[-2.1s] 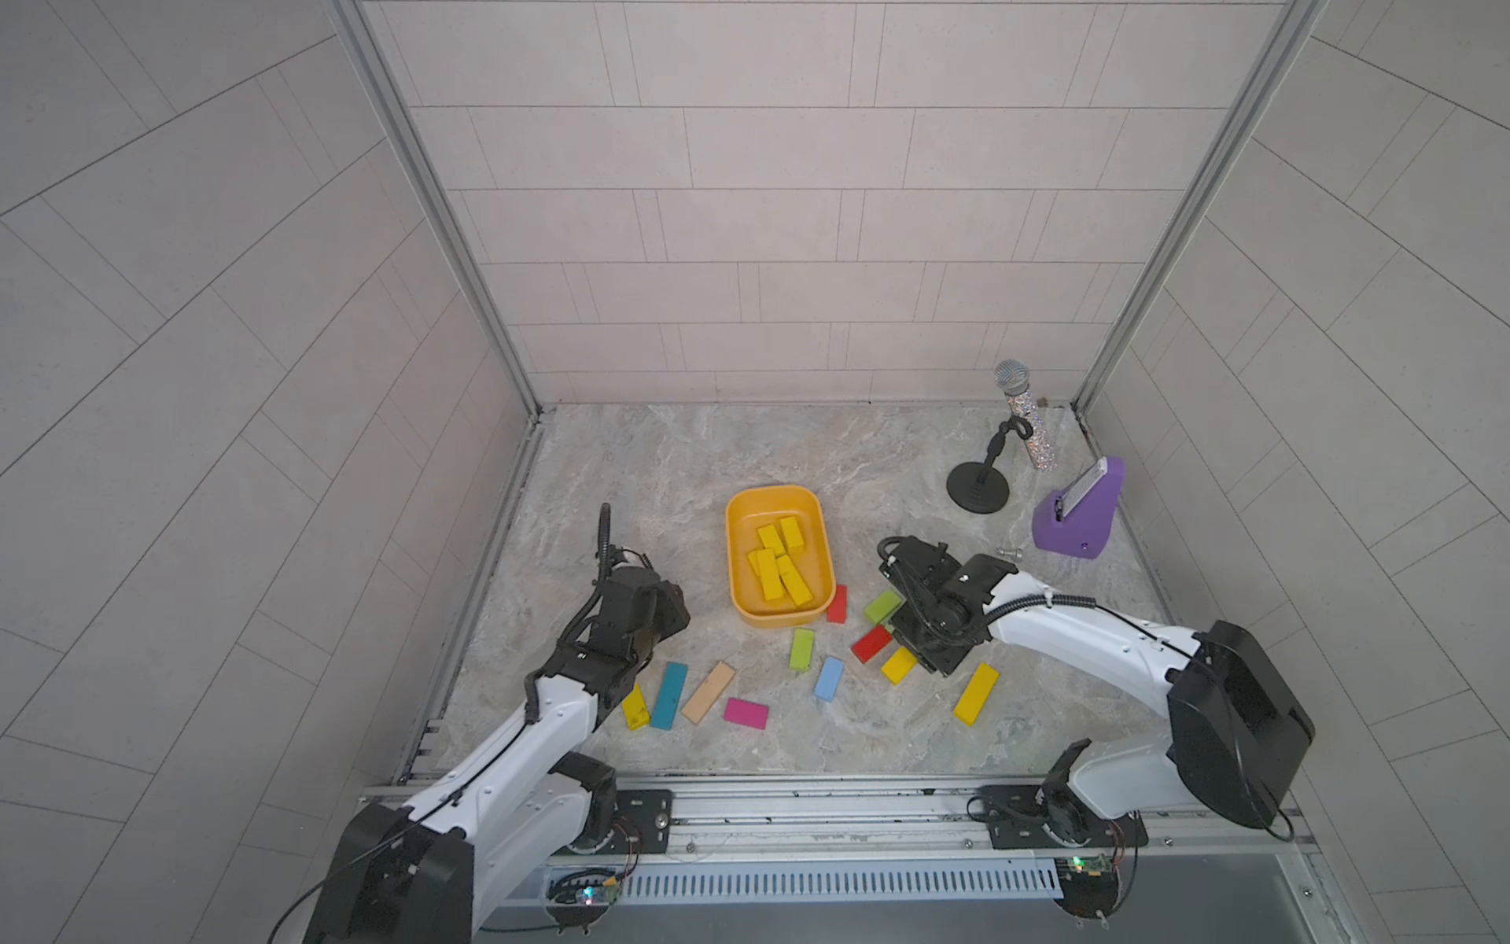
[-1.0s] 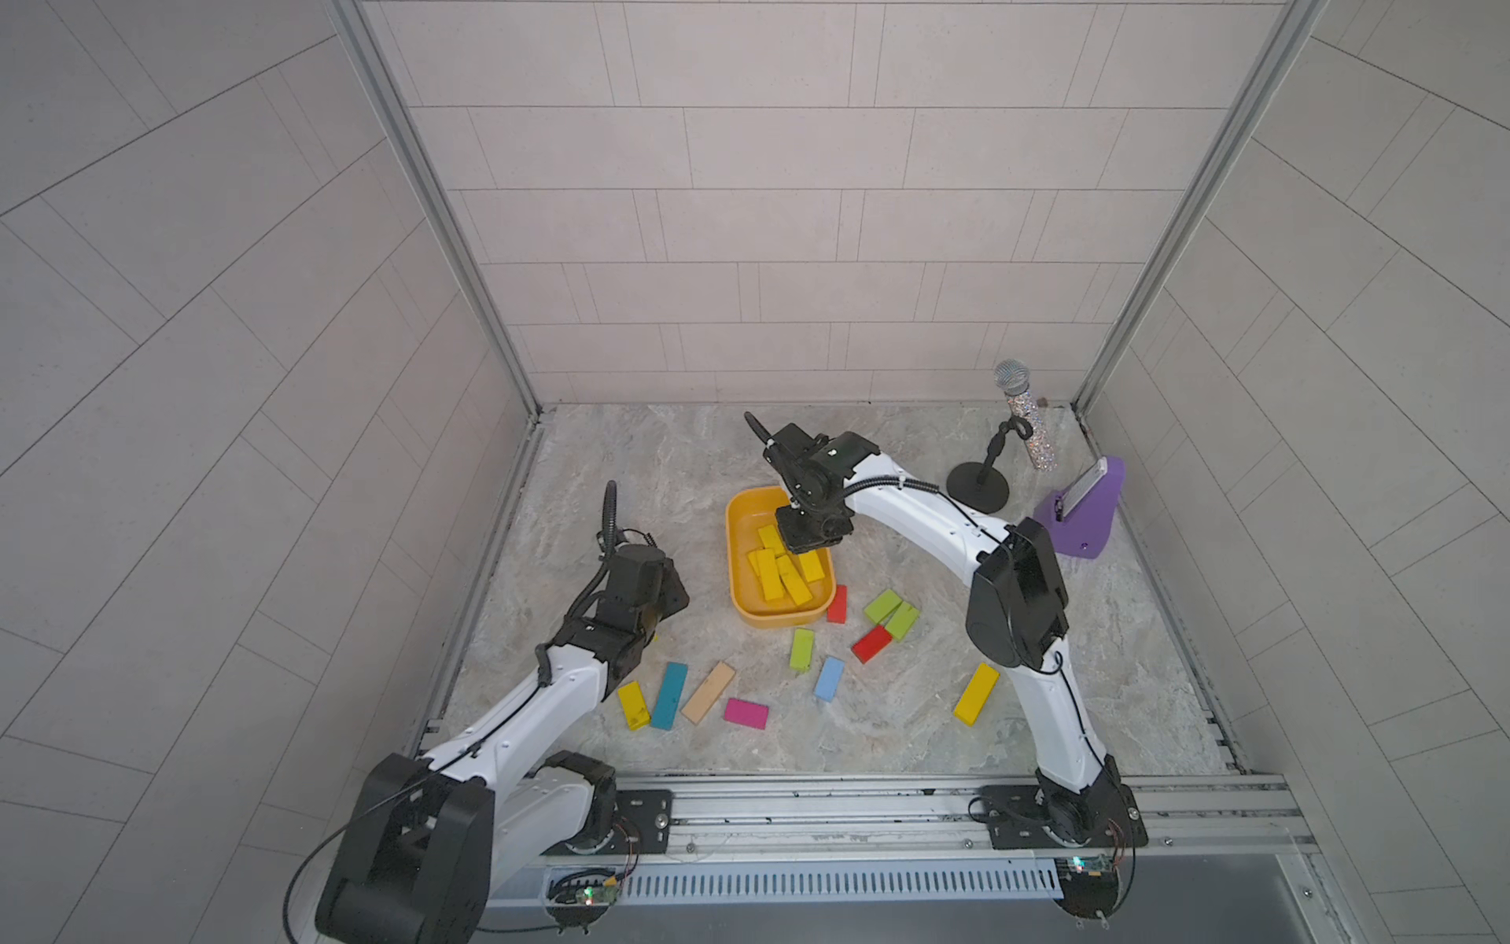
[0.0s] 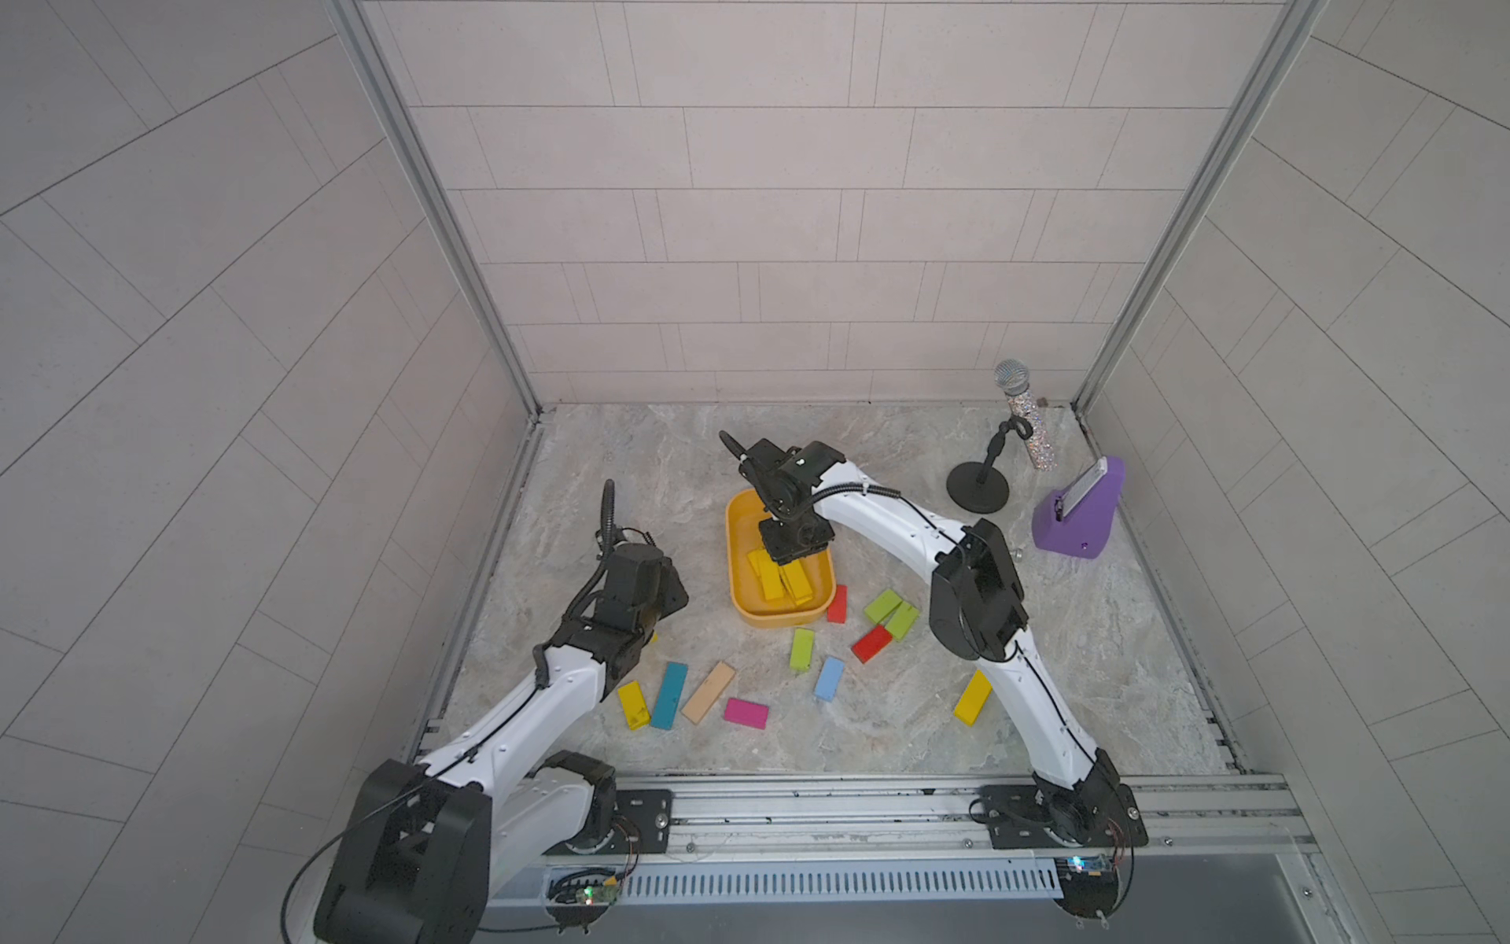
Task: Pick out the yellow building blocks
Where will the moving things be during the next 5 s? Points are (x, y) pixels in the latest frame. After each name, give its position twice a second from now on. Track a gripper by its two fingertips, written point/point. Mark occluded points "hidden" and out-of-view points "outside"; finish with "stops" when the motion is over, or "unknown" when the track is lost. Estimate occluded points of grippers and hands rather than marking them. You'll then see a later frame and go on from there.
long yellow block: (977, 691) (977, 691) (977, 691) (977, 691) (977, 691) (977, 691) (979, 681) (953, 638) (905, 595) (838, 578) (799, 572)
right gripper: (771, 559)/(805, 550) (815, 549)/(848, 544) (938, 607)/(973, 618) (973, 653)/(1008, 673) (971, 668)/(1002, 686) (972, 674)/(996, 687) (974, 663)/(998, 674) (945, 622)/(969, 629) (894, 581)/(918, 584) (825, 564)/(849, 562) (785, 559)/(808, 554)

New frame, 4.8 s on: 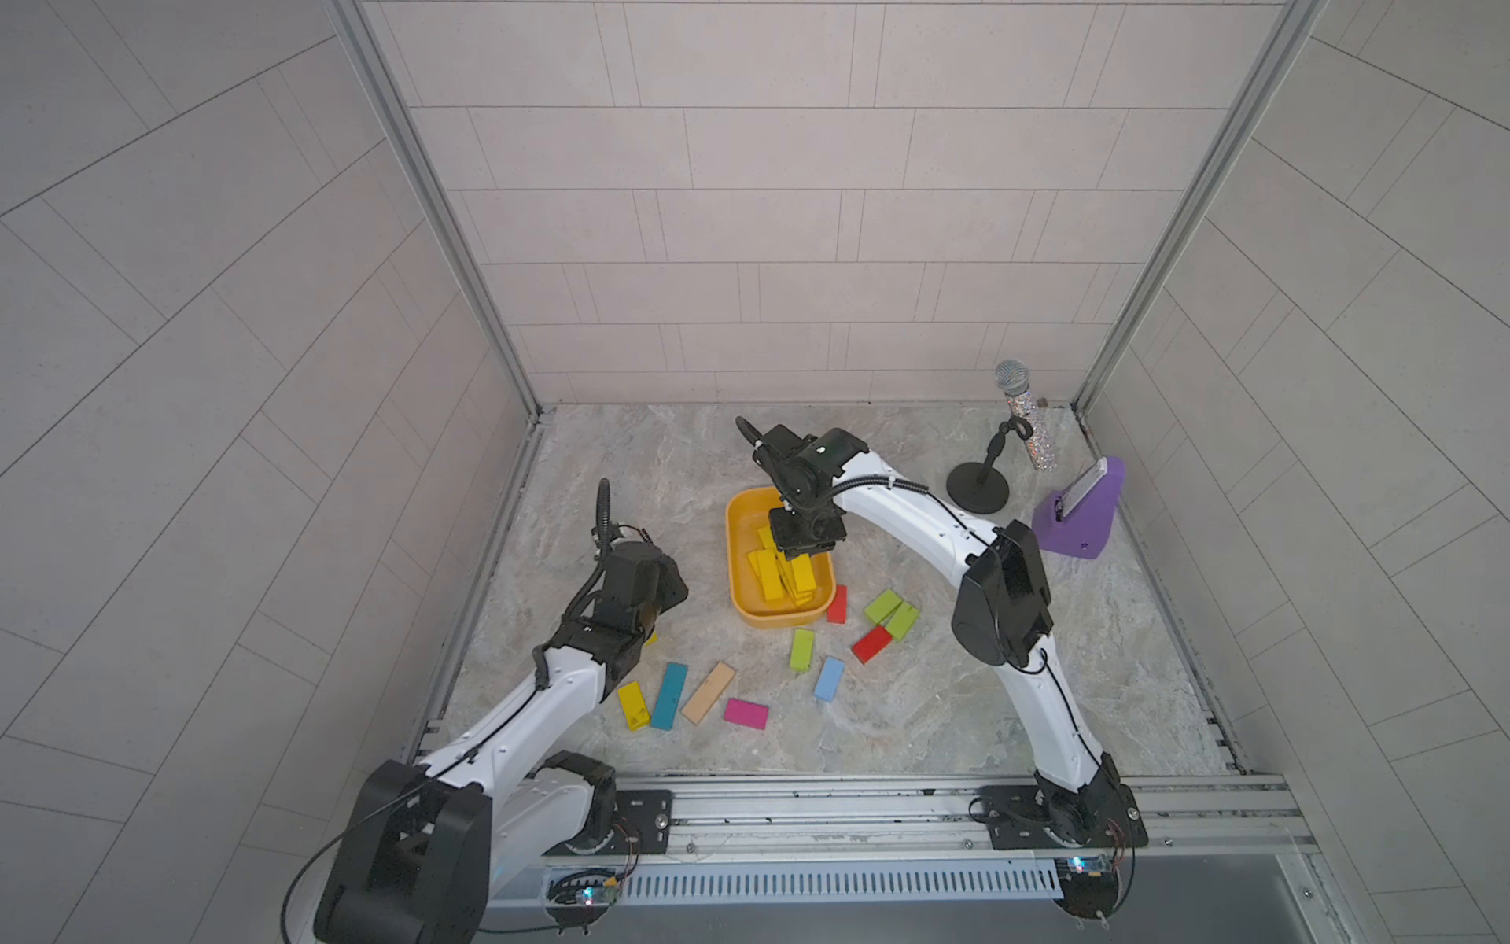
left gripper: (658, 614)/(682, 602) (654, 611)/(677, 599) (649, 611)/(675, 599) (630, 581)/(661, 579) (627, 604)/(656, 597) (628, 648)/(653, 628) (628, 655)/(650, 635) (636, 653)/(655, 635) (639, 642)/(658, 626) (646, 610)/(665, 597) (692, 564)/(714, 564)
right gripper: (788, 555)/(812, 550) (781, 564)/(805, 559) (776, 564)/(809, 557) (791, 544)/(825, 540) (825, 536)/(858, 535) (847, 538)/(880, 538) stops

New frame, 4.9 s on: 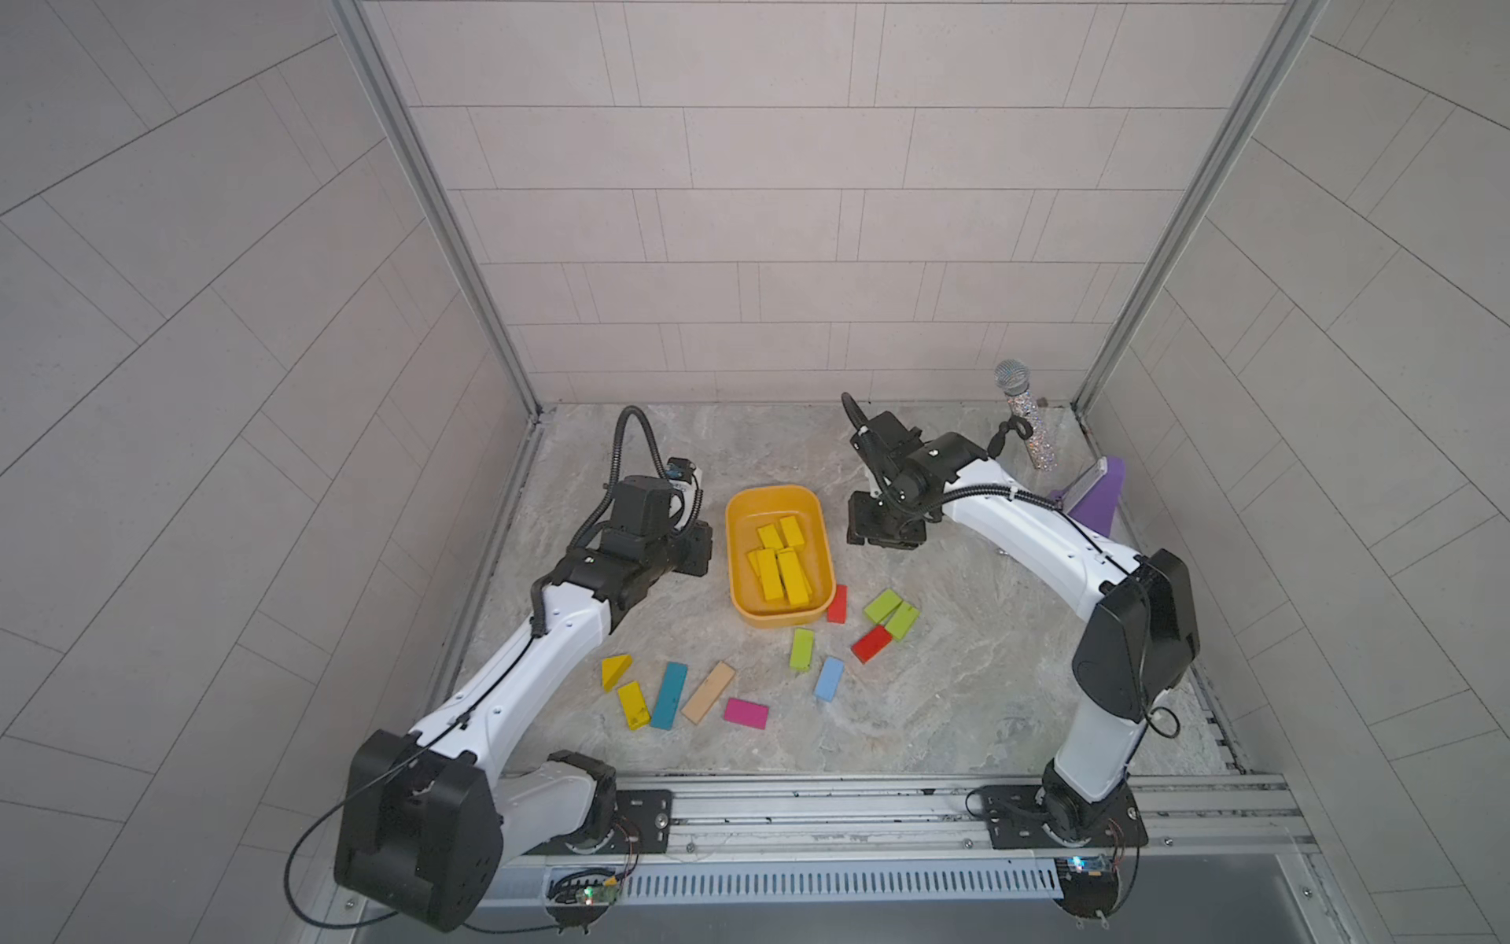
left gripper: (679, 566)/(701, 566) (743, 552)/(764, 552) (745, 554)/(767, 554) (731, 556)/(756, 556) (679, 569)/(707, 566) (584, 642)/(614, 626) (591, 664)/(624, 640) (597, 683)/(630, 655) (599, 682)/(628, 658) stops

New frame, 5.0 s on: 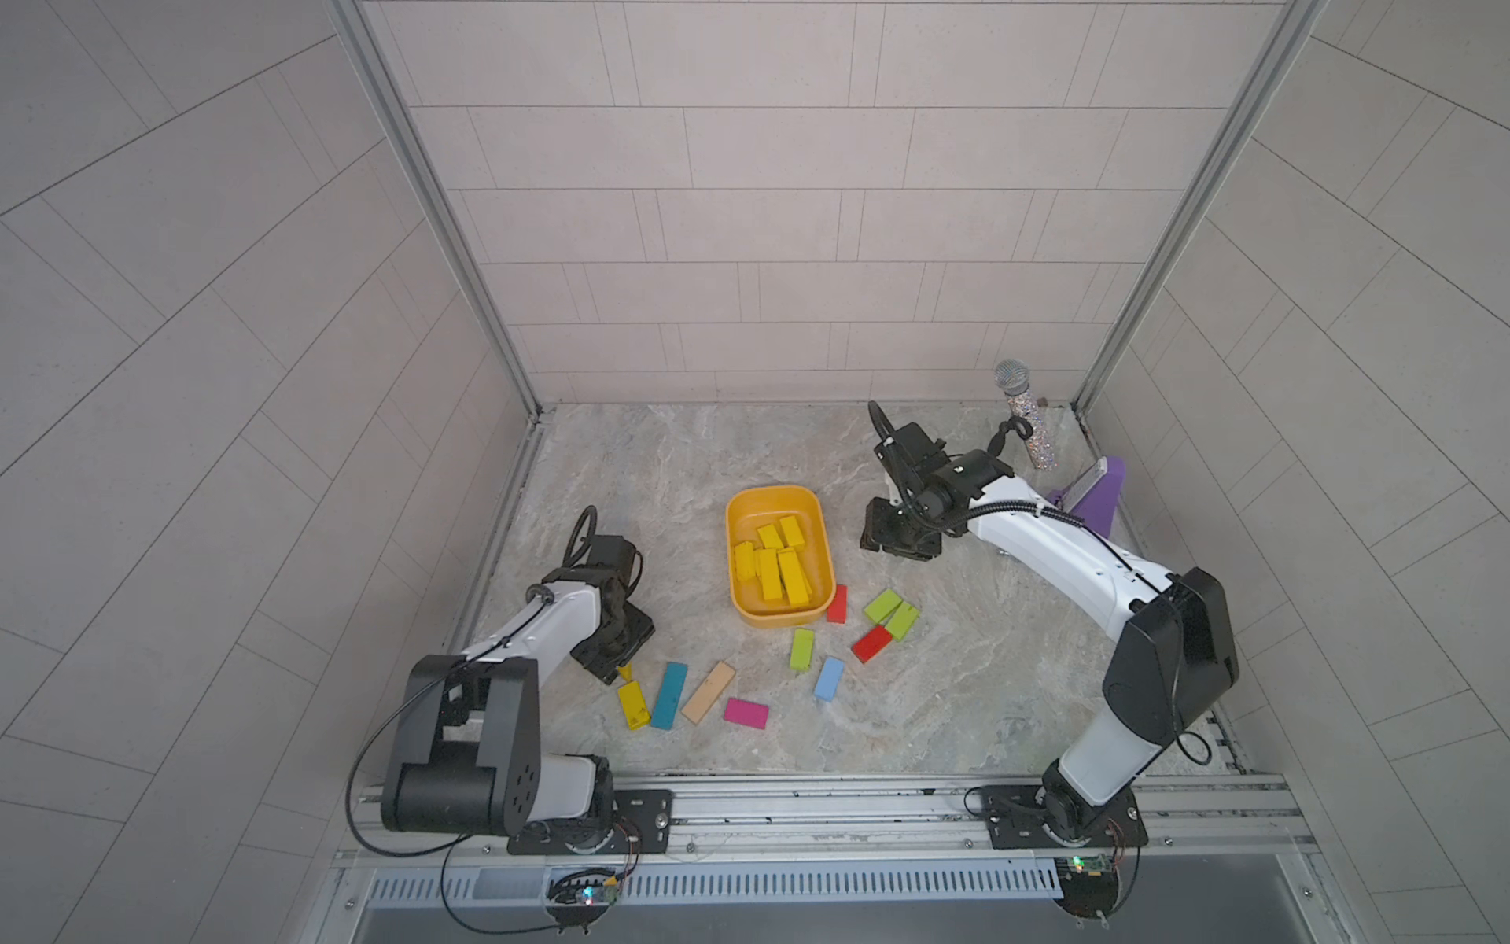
yellow triangular block: (623, 666) (627, 642) (632, 618) (741, 566) (759, 585) stops
left gripper: (609, 675)/(635, 656) (613, 651)/(639, 632) (617, 628)/(643, 609) (724, 571)/(750, 555) (745, 585)/(772, 571) (733, 593)/(766, 578) (694, 595)/(729, 576) (624, 671)/(660, 650) (609, 720)/(649, 694) (616, 717)/(650, 695) (623, 715)/(651, 696)
right gripper: (866, 548)/(899, 555) (866, 549)/(899, 556) (866, 550)/(899, 557) (868, 550)/(901, 557) (868, 550)/(901, 559) (869, 550)/(902, 559) (871, 550)/(904, 559) (876, 562)/(909, 569) (885, 571)/(918, 581) stops

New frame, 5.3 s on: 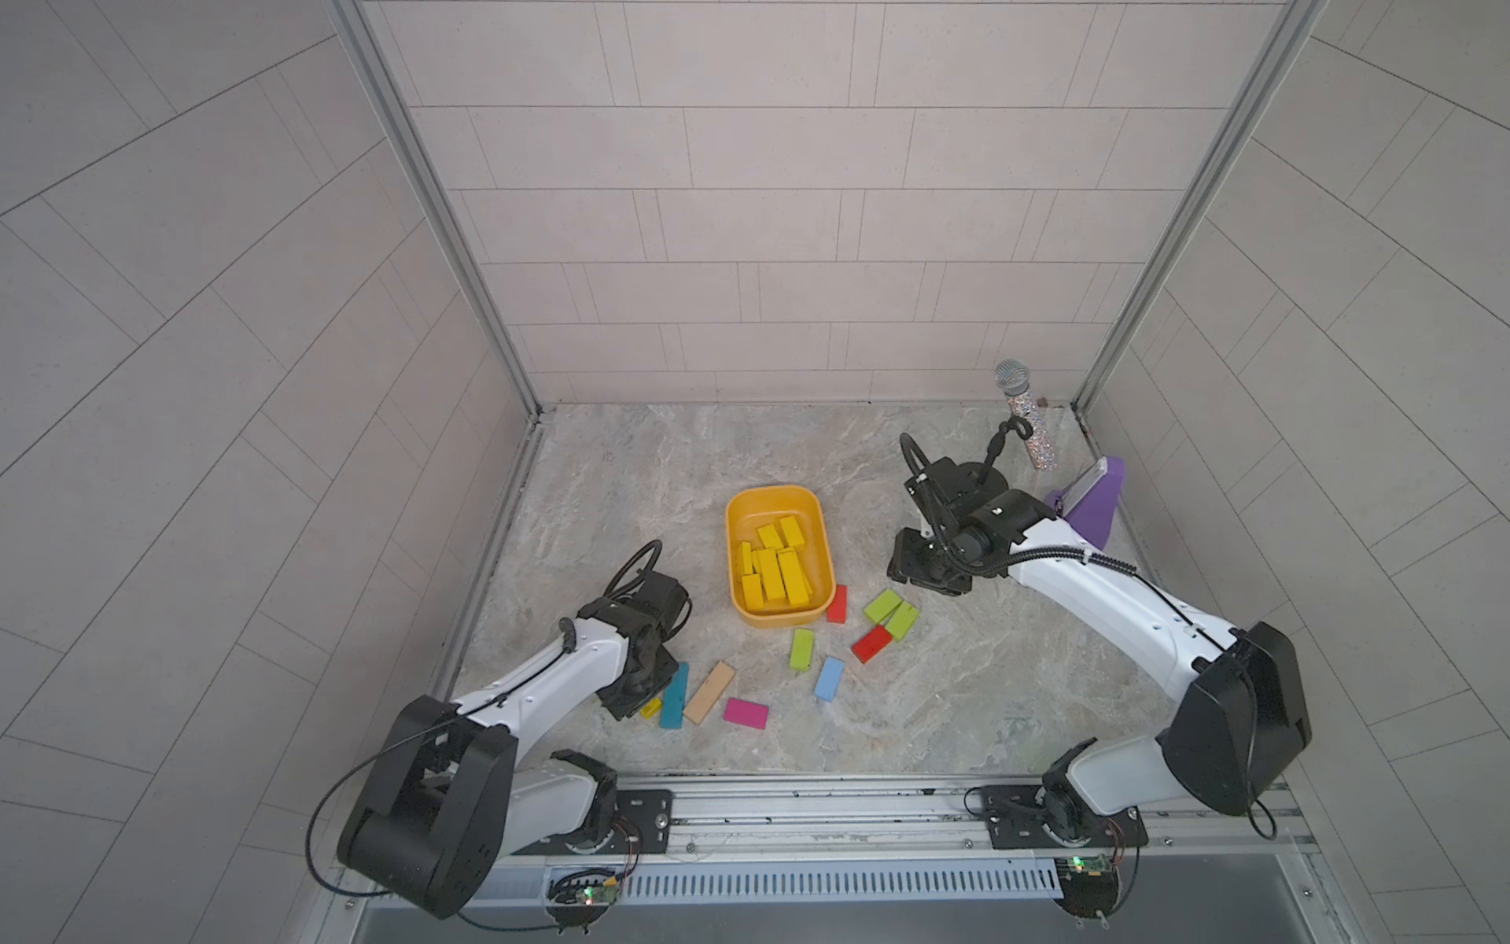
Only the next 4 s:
notched yellow block: (644, 699) (646, 654) (710, 559) (747, 551) (762, 549) stops
left gripper: (628, 710)/(656, 689) (632, 666)/(661, 644) (696, 569)/(724, 552) (733, 555)/(763, 547) (742, 547)/(781, 541) (717, 556)/(759, 545) (613, 586)/(652, 577) (538, 598)/(575, 594) (559, 581)/(594, 578)
right gripper: (892, 576)/(925, 585) (892, 576)/(925, 585) (868, 545)/(901, 555) (878, 533)/(911, 544) (885, 533)/(918, 545) (914, 543)/(946, 556) (976, 559)/(1006, 572) (1009, 570)/(1040, 581) (993, 569)/(1024, 578)

